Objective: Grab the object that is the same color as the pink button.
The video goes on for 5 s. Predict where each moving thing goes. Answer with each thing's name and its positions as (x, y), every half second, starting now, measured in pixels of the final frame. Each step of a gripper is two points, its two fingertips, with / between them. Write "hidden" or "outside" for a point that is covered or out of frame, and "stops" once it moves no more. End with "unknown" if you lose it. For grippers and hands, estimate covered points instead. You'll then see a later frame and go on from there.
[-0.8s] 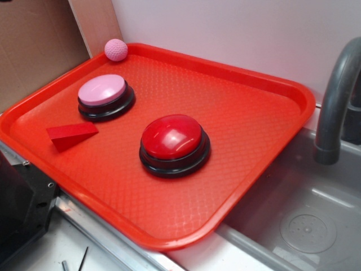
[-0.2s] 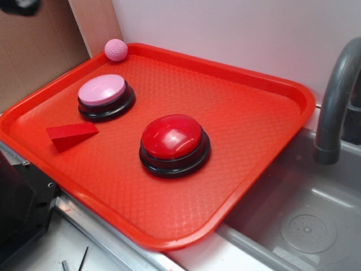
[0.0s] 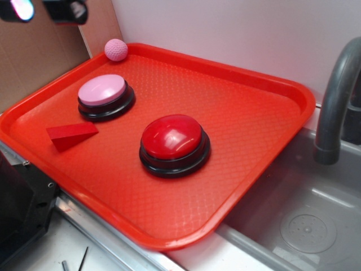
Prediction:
robot's right gripper: (35, 20)/(78, 21) (59, 14)/(105, 6) (62, 26)/(107, 17) (77, 40)/(115, 33) (86, 53)/(123, 45) (87, 53)/(123, 44) (92, 57)/(126, 48) (97, 56)/(129, 48) (100, 56)/(132, 48) (108, 55)/(133, 49) (111, 55)/(128, 51)

